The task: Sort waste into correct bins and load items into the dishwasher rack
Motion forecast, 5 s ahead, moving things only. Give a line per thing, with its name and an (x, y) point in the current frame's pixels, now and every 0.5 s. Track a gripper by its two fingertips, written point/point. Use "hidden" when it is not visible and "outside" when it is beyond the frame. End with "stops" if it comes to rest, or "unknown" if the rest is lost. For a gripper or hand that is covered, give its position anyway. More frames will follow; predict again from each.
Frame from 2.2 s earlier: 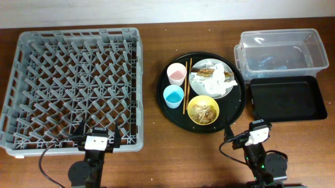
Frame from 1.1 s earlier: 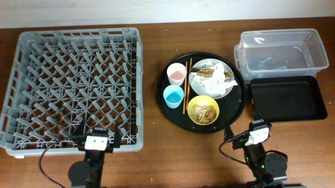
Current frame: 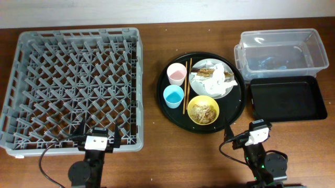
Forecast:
crumpled white napkin: (215, 79) (215, 79) (215, 79) (215, 79) (215, 79) (214, 79) (217, 77) (240, 64) (263, 51) (267, 53) hidden
gold snack wrapper: (210, 72) (210, 72) (210, 72) (210, 72) (210, 72) (210, 72) hidden hidden (270, 50) (264, 55) hidden
robot's left gripper: (85, 118)/(115, 121) (85, 118)/(115, 121) (85, 118)/(115, 121) (85, 118)/(115, 121) (77, 99)/(109, 102) (86, 76)/(113, 78) (85, 72)/(112, 75) stops
robot's right gripper: (226, 118)/(252, 111) (226, 118)/(252, 111) (226, 118)/(252, 111) (226, 117)/(253, 110) (234, 95)/(265, 86) (212, 68)/(236, 61) (205, 67)/(223, 81) (211, 73)/(220, 80) (233, 39)/(233, 39) (273, 35)/(285, 48) (221, 61)/(239, 65)

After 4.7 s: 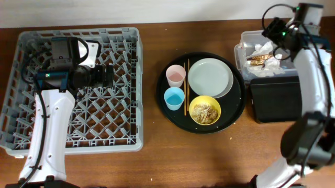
yellow bowl: (205, 110) (205, 110) (205, 110) (205, 110) (232, 97) (266, 83) (278, 86) (281, 95) (270, 94) stops
food scraps: (204, 113) (204, 113) (204, 113) hidden hidden (270, 92) (279, 99) (276, 109) stops
robot's right gripper: (265, 26)/(280, 36) (219, 80)/(238, 82) (185, 117)/(198, 109) (192, 121)/(199, 116) (197, 113)/(197, 113) (265, 76)/(265, 76) (280, 86)/(280, 86) (290, 88)/(289, 89) (290, 87)/(287, 92) (246, 78)/(259, 79) (251, 87)/(260, 88)

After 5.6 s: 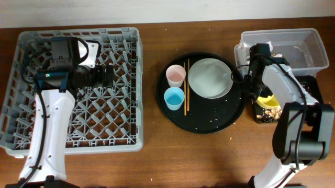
yellow bowl: (270, 94) (271, 95) (271, 96) (270, 96) (271, 95) (274, 96) (281, 98) (283, 89) (285, 87) (230, 100) (216, 107)
robot's right gripper: (252, 93)/(260, 94) (250, 93)/(260, 93) (253, 104)/(263, 104) (258, 100)/(268, 98) (263, 105)/(272, 104) (261, 107)/(263, 107) (265, 87)/(265, 87) (285, 91)/(285, 91) (291, 85)/(291, 85) (210, 98)/(210, 98) (191, 111)/(205, 108)

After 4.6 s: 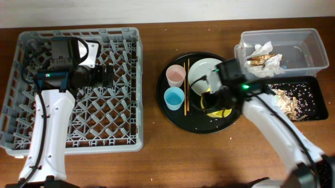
blue cup: (174, 98) (178, 105) (178, 105) (175, 60) (154, 63) (135, 56) hidden (124, 114) (125, 116) stops
pink cup: (176, 76) (173, 84) (173, 84) (173, 84) (173, 84) (173, 84) (173, 84) (173, 84) (173, 84) (174, 86) (171, 62)
robot's left gripper: (85, 72)/(112, 75) (85, 71)/(112, 73) (86, 70)/(111, 73) (139, 62)/(145, 66) (155, 67)/(153, 70) (153, 66)/(152, 69) (106, 108)/(122, 108) (114, 118)/(131, 119) (110, 101)/(136, 102) (117, 67)/(143, 67) (148, 58)/(158, 58)
robot's right gripper: (204, 105)/(204, 105) (187, 95)/(199, 92) (184, 102)/(187, 101) (187, 57)/(187, 57) (165, 57)/(165, 56) (161, 60)/(174, 52) (203, 69)/(226, 71) (205, 72)/(228, 74) (205, 73)/(228, 75) (176, 84)/(187, 84) (180, 52)/(180, 52)

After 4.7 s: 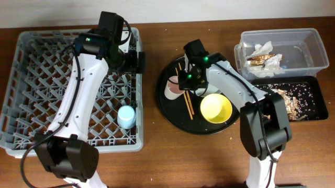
yellow bowl: (216, 108) (216, 108) (216, 108) (216, 108) (216, 108) (216, 108) (213, 109) (207, 109) (205, 109) (184, 83) (122, 45)
pink cup: (175, 87) (169, 45) (150, 49) (132, 54) (125, 86) (125, 88) (125, 90) (125, 90) (125, 90) hidden (125, 90)
robot's left gripper: (117, 68)/(143, 67) (155, 48)/(155, 52) (157, 47)/(155, 52) (126, 56)/(139, 59) (116, 87)/(132, 89) (112, 76)/(134, 79) (141, 61)/(161, 66) (141, 62)/(161, 66) (182, 104)/(197, 112) (188, 112)/(188, 112) (71, 32)/(71, 32)
robot's right gripper: (183, 87)/(183, 87) (176, 42)/(176, 42) (154, 45)/(154, 45) (169, 52)/(180, 52) (187, 69)/(207, 71) (188, 71)/(208, 72) (222, 106)/(232, 106) (210, 102)/(220, 102) (243, 75)/(261, 82) stops

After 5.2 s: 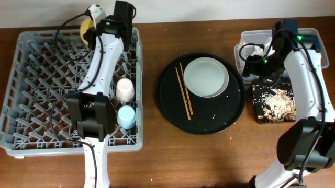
yellow bowl: (89, 30) (91, 41) (111, 57) (114, 56) (114, 56) (114, 56) hidden (114, 56) stops
grey plate: (206, 77) (206, 77) (206, 77) (206, 77) (207, 77) (208, 85) (115, 38) (79, 58) (94, 82) (100, 91) (99, 91)
wooden chopstick: (183, 94) (183, 94) (183, 94) (182, 94) (178, 95) (172, 93) (172, 93) (172, 93) (172, 93) (159, 93) (137, 91)
robot's left gripper: (85, 38)/(85, 38) (85, 44)/(85, 44) (103, 54)/(124, 61) (179, 73)/(197, 75) (186, 82)/(192, 83) (188, 82)/(188, 82) (86, 42)/(86, 42) (67, 71)/(67, 71) (74, 79)/(92, 79) (146, 72)/(167, 72) (173, 88)/(174, 88)
robot's right gripper: (242, 75)/(262, 82) (243, 75)/(262, 82) (243, 75)/(263, 81) (243, 74)/(263, 81) (243, 74)/(263, 81) (243, 75)/(263, 81) (243, 74)/(263, 81) (243, 73)/(263, 80) (243, 73)/(263, 80) (217, 72)/(238, 77) (219, 75)/(240, 79)

